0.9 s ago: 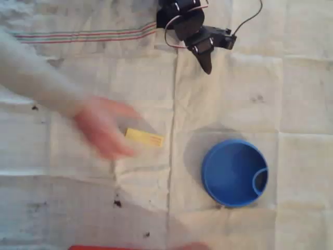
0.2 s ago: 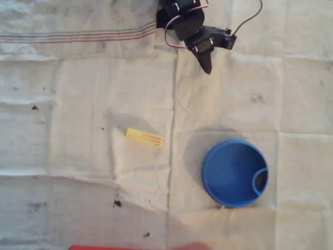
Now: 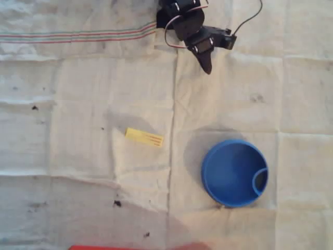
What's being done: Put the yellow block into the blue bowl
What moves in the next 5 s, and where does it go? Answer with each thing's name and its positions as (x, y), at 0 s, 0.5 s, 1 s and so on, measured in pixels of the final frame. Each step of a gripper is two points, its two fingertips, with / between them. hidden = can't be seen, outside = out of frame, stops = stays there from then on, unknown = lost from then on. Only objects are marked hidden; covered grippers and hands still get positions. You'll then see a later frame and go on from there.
yellow block: (144, 137) (144, 137) (144, 137) (144, 137) (144, 137) (144, 137) (144, 137) (144, 137) (147, 137) (160, 137) (173, 137)
gripper: (207, 74)/(207, 74) (207, 74)/(207, 74) (209, 75)/(209, 75) (195, 90)/(195, 90) (162, 124)/(162, 124) (148, 133)/(148, 133) (147, 132)/(144, 149) (148, 129)/(145, 146) (149, 127)/(146, 144) (146, 129)/(145, 134) (157, 131)/(157, 135)

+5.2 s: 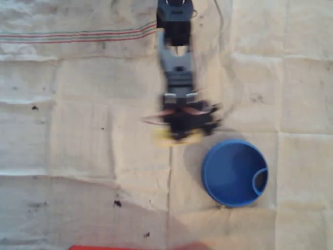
yellow block: (178, 136) (202, 152) (226, 167) (233, 174) (234, 178) stops
gripper: (178, 133)/(178, 137) (225, 144)/(227, 148) (233, 169)/(235, 172) (231, 166)/(238, 177) (226, 149)/(227, 150) (218, 111)/(218, 111) (210, 75)/(210, 75) (201, 54)/(201, 54) (199, 71)/(199, 71) (197, 77)/(197, 77) (195, 80)/(195, 80)

